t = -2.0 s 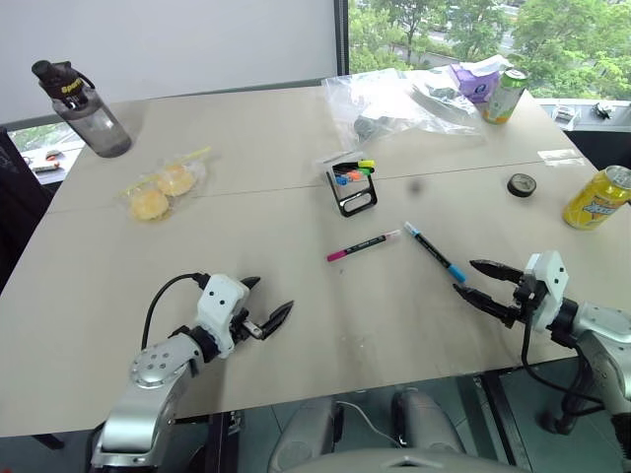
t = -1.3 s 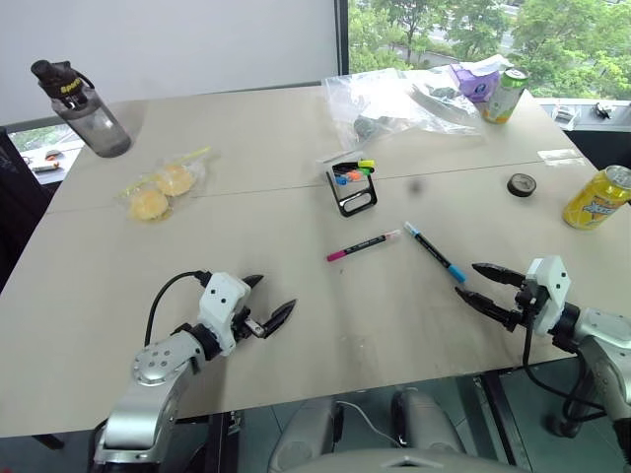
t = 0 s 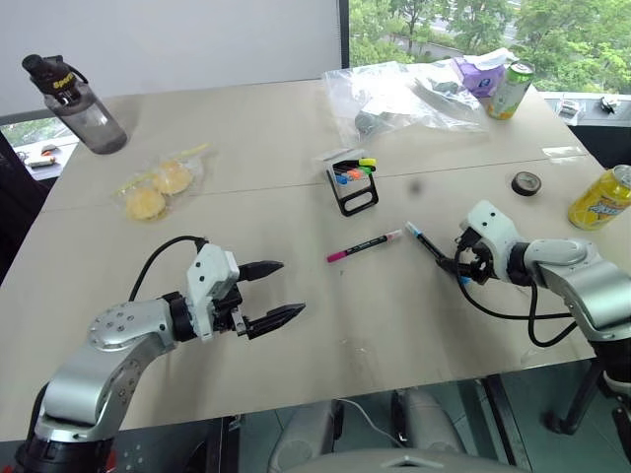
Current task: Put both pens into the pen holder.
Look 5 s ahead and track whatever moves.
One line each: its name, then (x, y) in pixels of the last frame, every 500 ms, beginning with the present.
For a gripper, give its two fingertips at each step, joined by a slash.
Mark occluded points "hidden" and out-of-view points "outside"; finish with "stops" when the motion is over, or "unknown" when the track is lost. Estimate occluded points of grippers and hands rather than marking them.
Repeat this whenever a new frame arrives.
black pen with blue caps: (435, 252) (437, 254) (428, 226) (401, 208) (402, 200) (402, 188) (402, 176) (393, 175) (379, 171) (370, 172) hidden
left gripper: (284, 265)/(306, 305) (284, 267)/(305, 307) (338, 210)/(363, 242) (392, 182)/(415, 203) (407, 179)/(420, 196) (417, 176)/(425, 189) (428, 172)/(429, 182) (419, 169)/(421, 179) (404, 165)/(407, 174) (390, 160)/(394, 170) (380, 137)/(395, 174)
right gripper: (455, 250)/(436, 261) (449, 259)/(443, 264) (431, 230)/(427, 236) (407, 218)/(403, 226) (435, 215)/(422, 229) (470, 209)/(447, 231) (506, 204)/(472, 234) stops

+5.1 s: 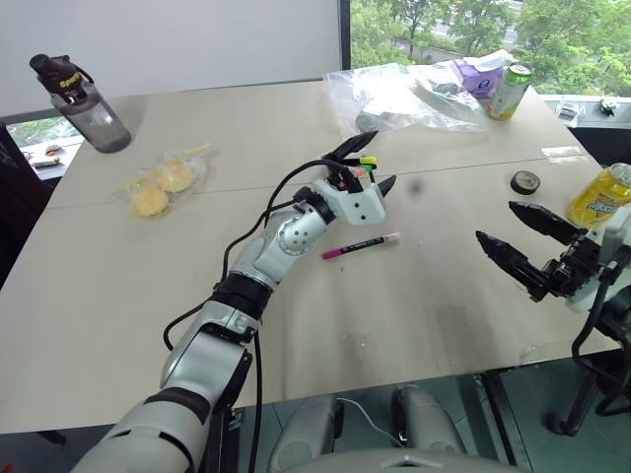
black pen with pink caps: (364, 245) (362, 245) (361, 245) (359, 244) (385, 244) (426, 230) (442, 229) (439, 234) (430, 238) (424, 248) (418, 259)
left gripper: (378, 131)/(396, 175) (367, 162)/(383, 200) (356, 203)/(367, 232) (344, 243)/(352, 264) (373, 249)/(376, 255) (412, 241)/(415, 247) (424, 237)/(430, 250) (423, 231)/(432, 264) (424, 233)/(432, 273) (424, 243)/(429, 267) (424, 252)/(426, 260)
right gripper: (509, 202)/(475, 231) (502, 207)/(471, 237) (496, 214)/(466, 245) (490, 221)/(461, 252) (482, 221)/(455, 251) (470, 206)/(454, 219) (460, 197)/(454, 201) (451, 203)/(443, 209) (437, 209)/(430, 216) (426, 222)/(421, 230) (416, 235)/(413, 243)

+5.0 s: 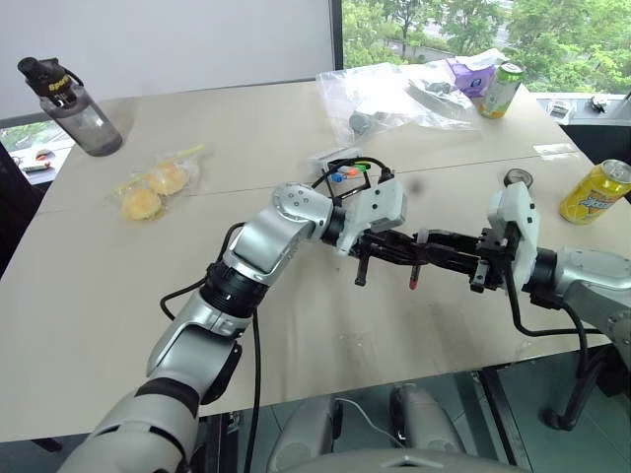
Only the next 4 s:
black pen with pink caps: (418, 259) (414, 228) (392, 180) (388, 170) (373, 173) (360, 178) (352, 181) stops
left gripper: (424, 252)/(426, 260) (422, 219)/(420, 229) (401, 170)/(399, 182) (398, 164)/(398, 174) (381, 157)/(388, 179) (363, 144)/(381, 186) (351, 137)/(378, 188) (337, 161)/(374, 196) (295, 255)/(324, 284)
right gripper: (416, 235)/(413, 243) (463, 217)/(440, 239) (506, 198)/(478, 220) (502, 206)/(474, 228) (502, 207)/(473, 229) (503, 205)/(473, 228) (502, 209)/(473, 232) (497, 233)/(471, 255) (485, 242)/(462, 264)

